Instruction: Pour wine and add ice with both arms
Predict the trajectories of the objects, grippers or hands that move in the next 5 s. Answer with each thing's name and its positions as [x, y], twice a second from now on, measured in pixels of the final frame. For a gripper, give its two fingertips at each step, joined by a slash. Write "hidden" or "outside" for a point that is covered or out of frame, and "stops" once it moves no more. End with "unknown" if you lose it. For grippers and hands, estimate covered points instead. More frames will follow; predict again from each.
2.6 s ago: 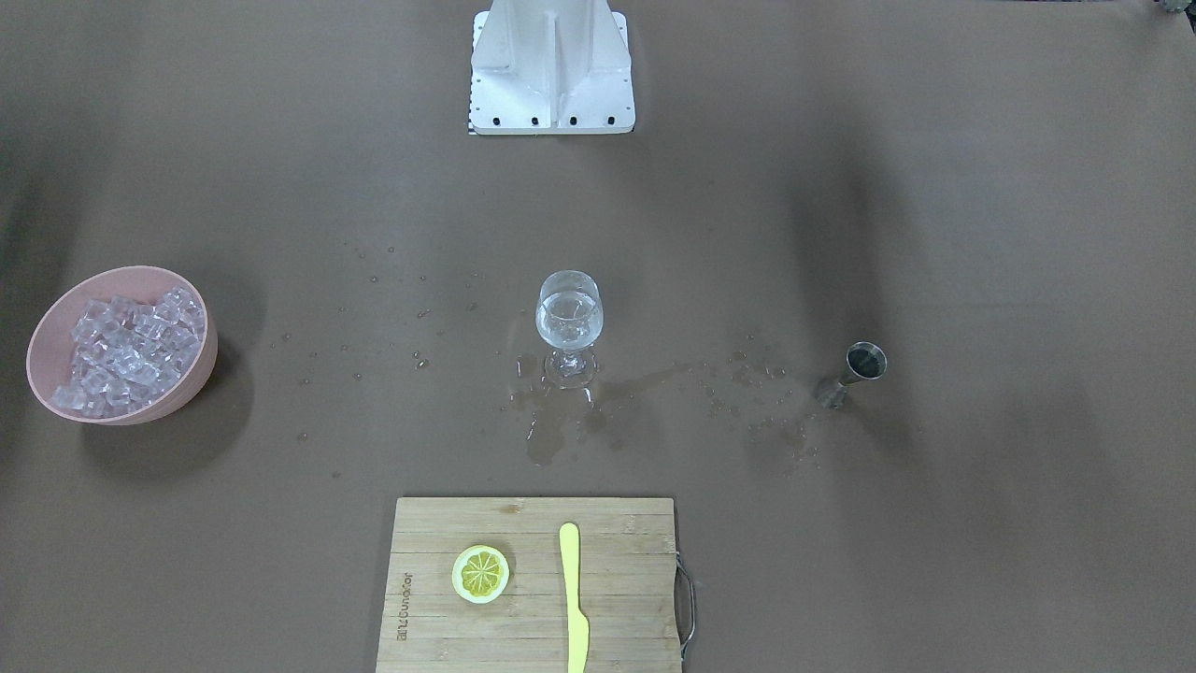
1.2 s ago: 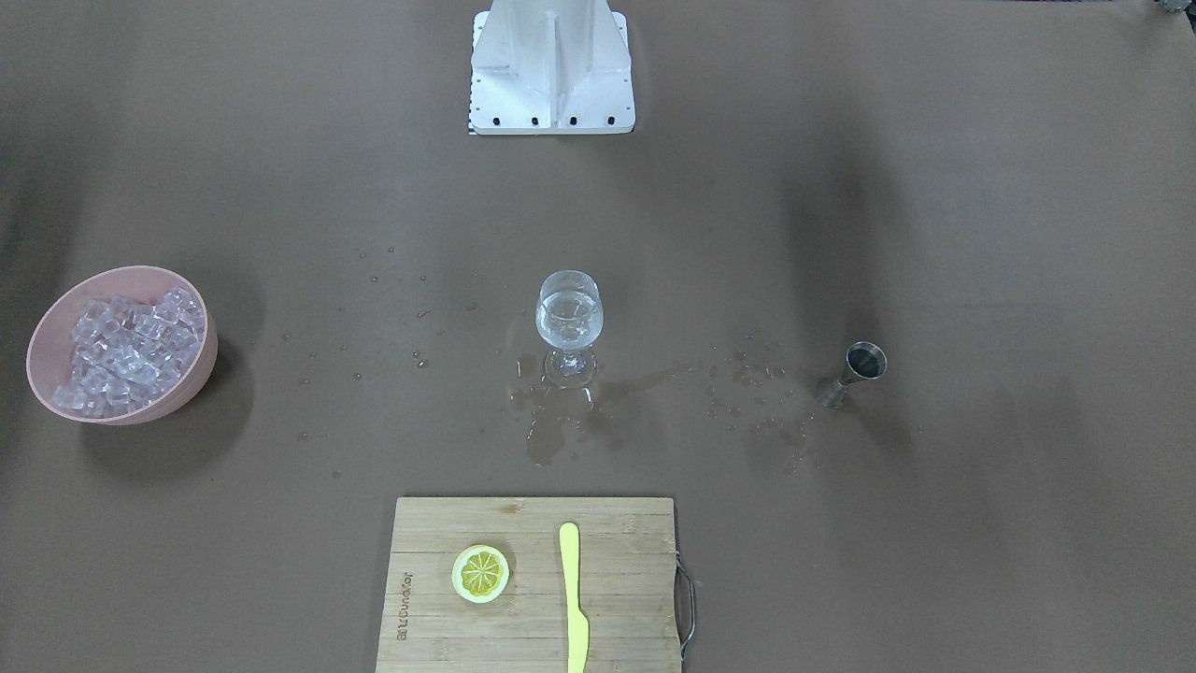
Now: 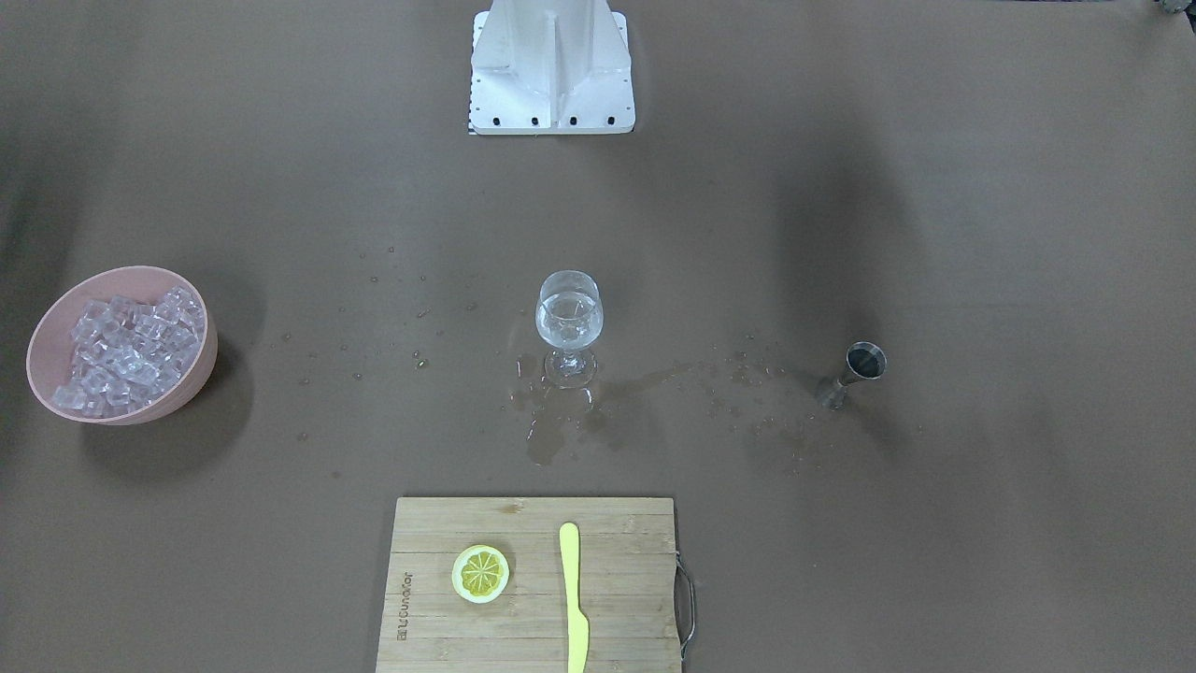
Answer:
robot's left gripper: outside outside outside outside [1157, 229]/[1080, 229] [1009, 200]/[935, 200] [909, 212]/[843, 227] [844, 226]/[781, 252] [839, 258]/[781, 289] [839, 295]/[785, 325] [847, 308]/[794, 339]

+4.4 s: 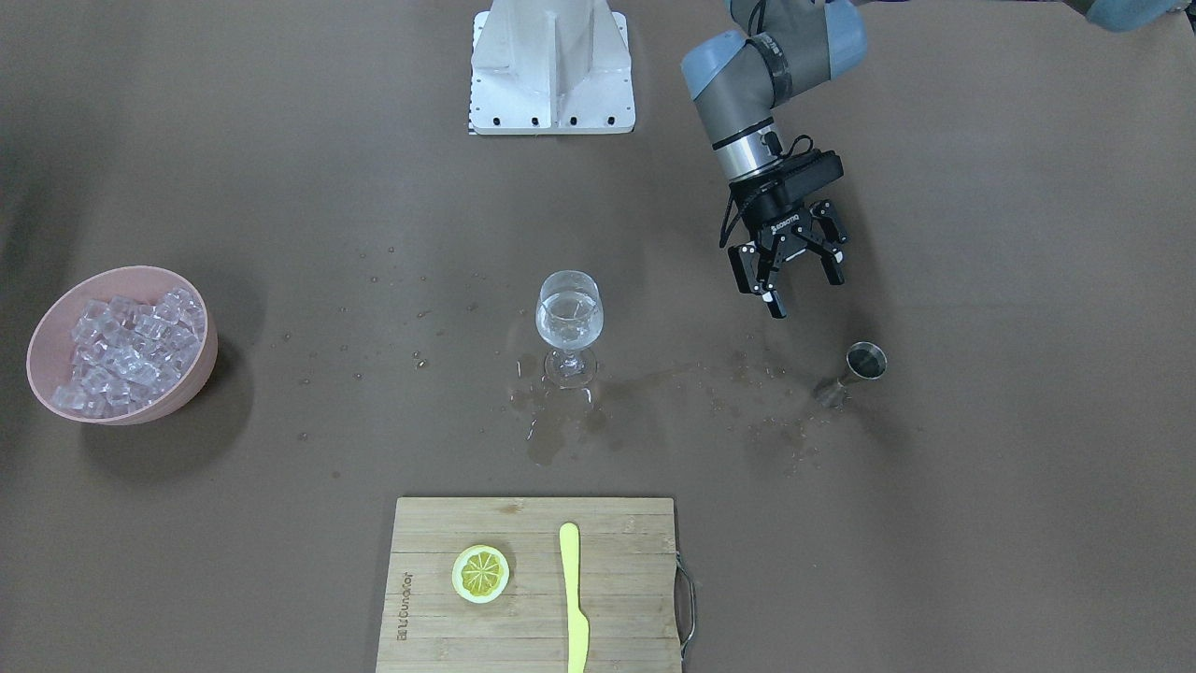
steel jigger: [848, 376] [848, 376] [848, 376] [848, 376] [848, 376] [848, 376] [847, 373] [843, 363] [838, 353] [829, 336] [807, 300]
robot's left gripper: [837, 287]/[783, 318] [845, 305]/[791, 335] [856, 314]/[803, 347] [865, 322]/[812, 356] [879, 349]/[829, 384] [880, 361]/[828, 396] [889, 370]/[842, 404] [871, 393]/[856, 403] [859, 393]/[843, 402] [845, 360]/[825, 367] [819, 332]/[796, 337]

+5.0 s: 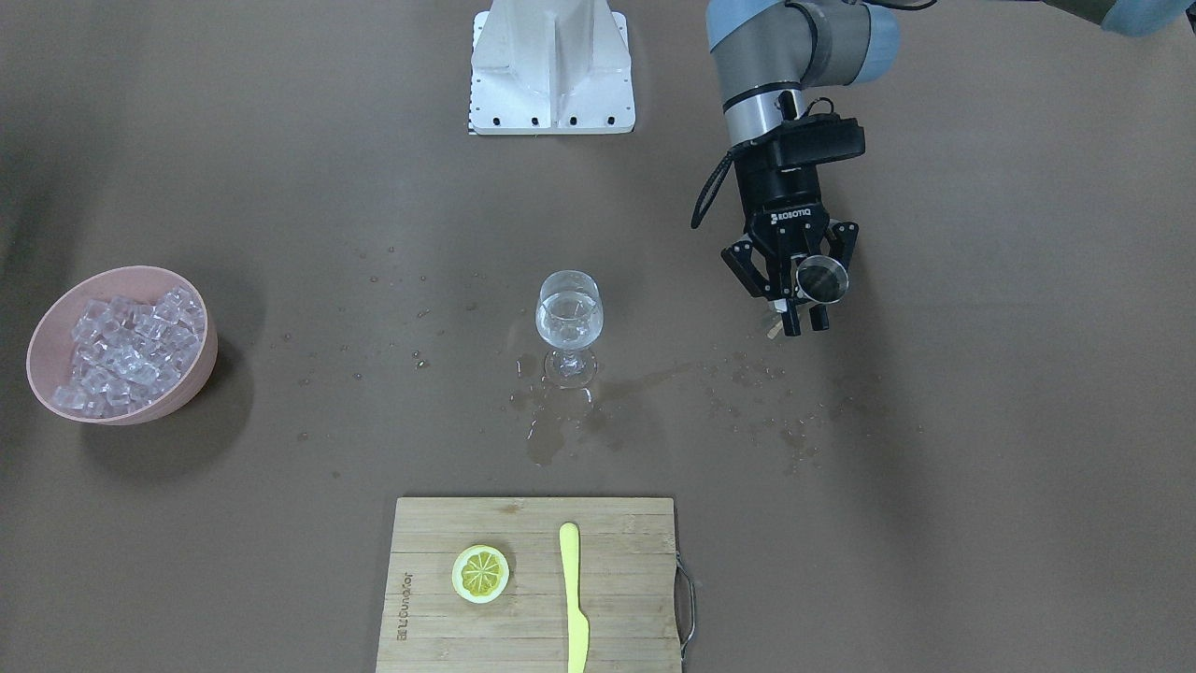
steel jigger: [805, 297] [759, 273] [712, 249] [673, 229] [653, 218] [631, 206] [585, 185] [574, 184] [565, 184] [571, 196] [576, 208]
robot's left gripper: [814, 330]/[791, 334] [735, 304]/[711, 301] [677, 268]/[655, 260] [677, 265]/[655, 256] [667, 256]/[645, 247] [628, 239]/[606, 229] [586, 219]/[564, 210] [570, 214]/[547, 206] [575, 210]/[553, 204] [586, 226]/[564, 221] [593, 242]/[570, 238]

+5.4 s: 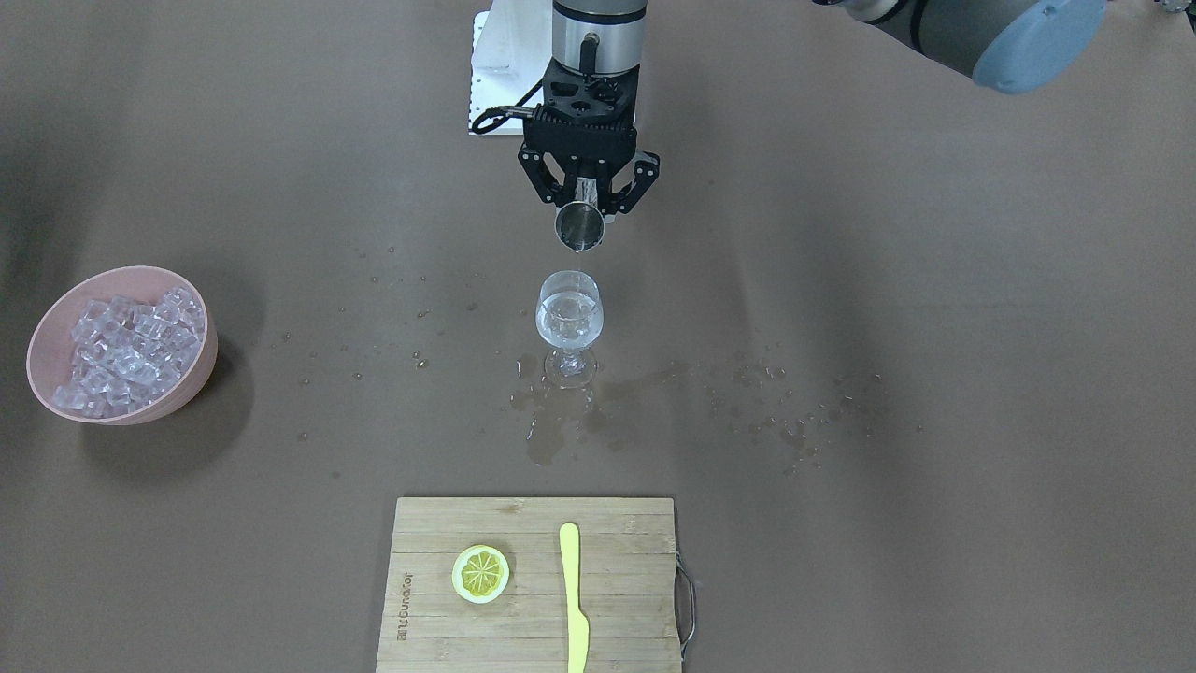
steel jigger: [581, 219] [566, 218] [555, 217] [572, 219] [589, 220] [599, 217] [610, 214] [610, 207] [605, 199] [627, 198] [715, 219]
robot's left gripper: [597, 239]/[574, 236] [608, 221]/[585, 219] [581, 233]/[559, 232] [593, 240]/[571, 240] [621, 233]/[599, 233] [644, 224]/[622, 227] [651, 222]/[630, 225] [639, 227]/[620, 231] [625, 210]/[604, 215] [652, 218]/[627, 220] [739, 252]/[712, 251]

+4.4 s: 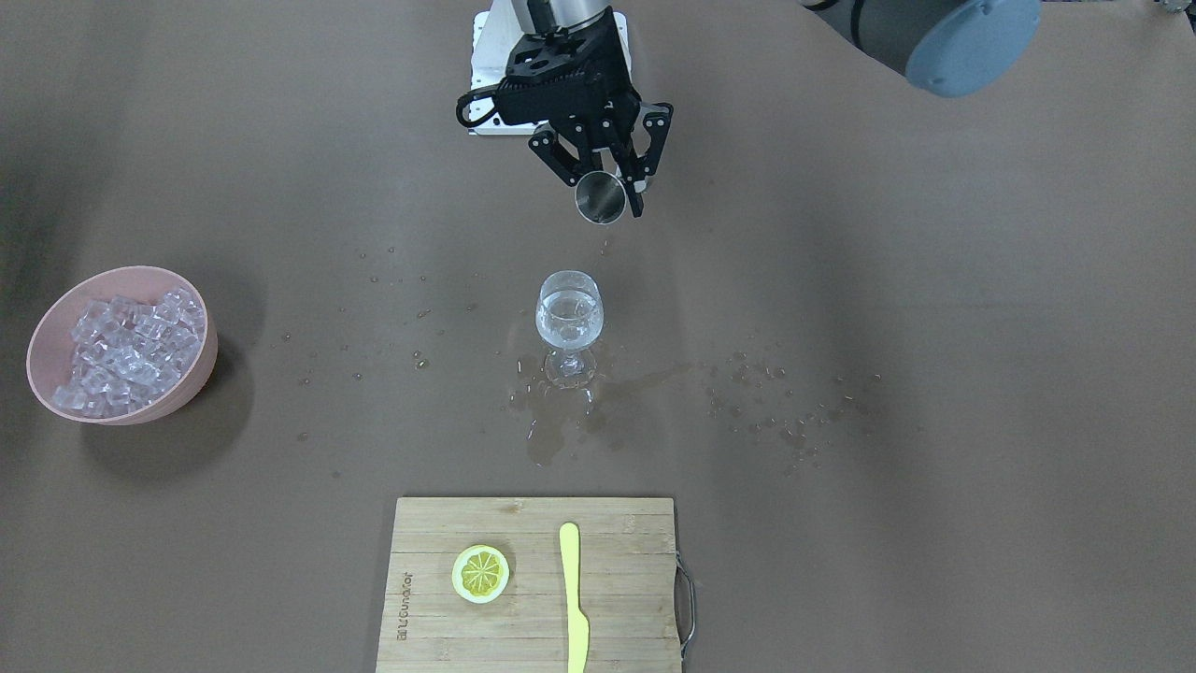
steel jigger: [602, 193] [690, 213] [782, 231] [880, 244] [978, 257] [968, 272] [912, 286] [892, 292] [872, 298] [862, 302] [861, 303]
robot's left gripper: [637, 213]/[614, 215] [710, 239]/[683, 238] [812, 274]/[786, 272] [926, 281]/[902, 282] [1026, 290]/[1005, 293] [985, 303]/[967, 306] [917, 317]/[900, 320] [901, 319]/[884, 323] [876, 325]/[859, 328] stops

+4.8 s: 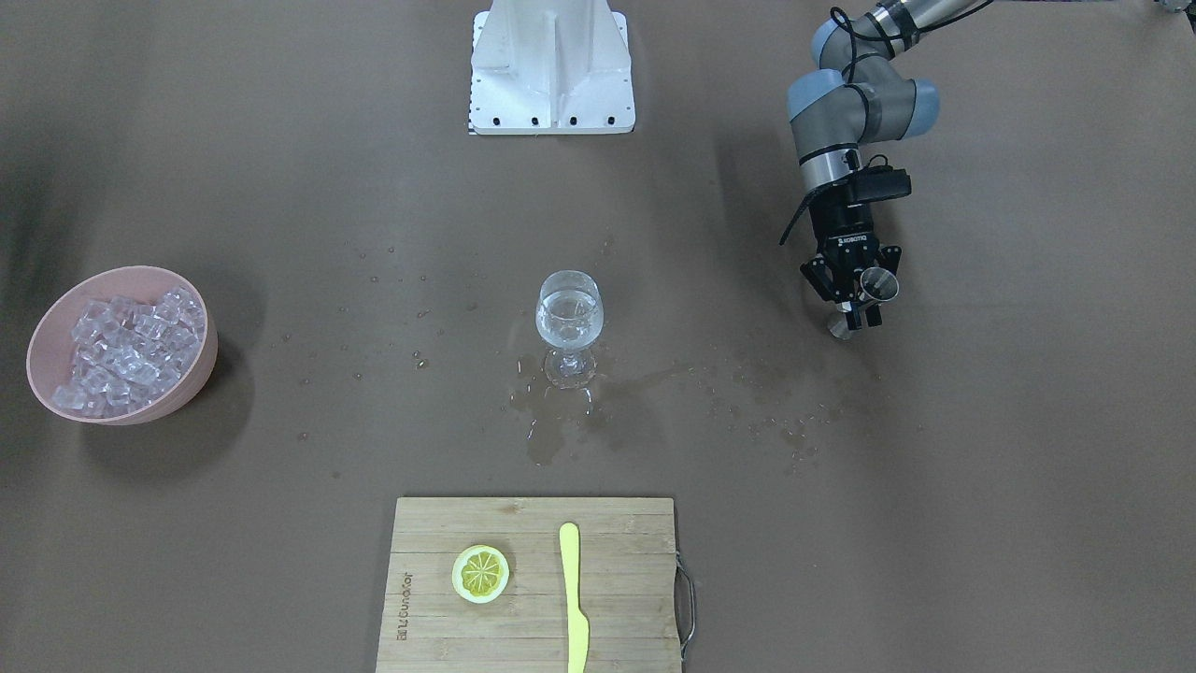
robot's left gripper: [873, 328]/[856, 331] [876, 326]/[851, 330] [891, 312]/[832, 323] [866, 294]/[807, 301] [859, 252]/[801, 254] [837, 214]/[779, 209] [824, 168]/[761, 155] [863, 180]/[793, 166] [943, 248]/[862, 239] [1098, 306]/[1010, 296] [1175, 324]/[1079, 308]
robot's right gripper: outside outside outside outside outside outside outside outside outside [26, 333]/outside [113, 335]/[26, 363]

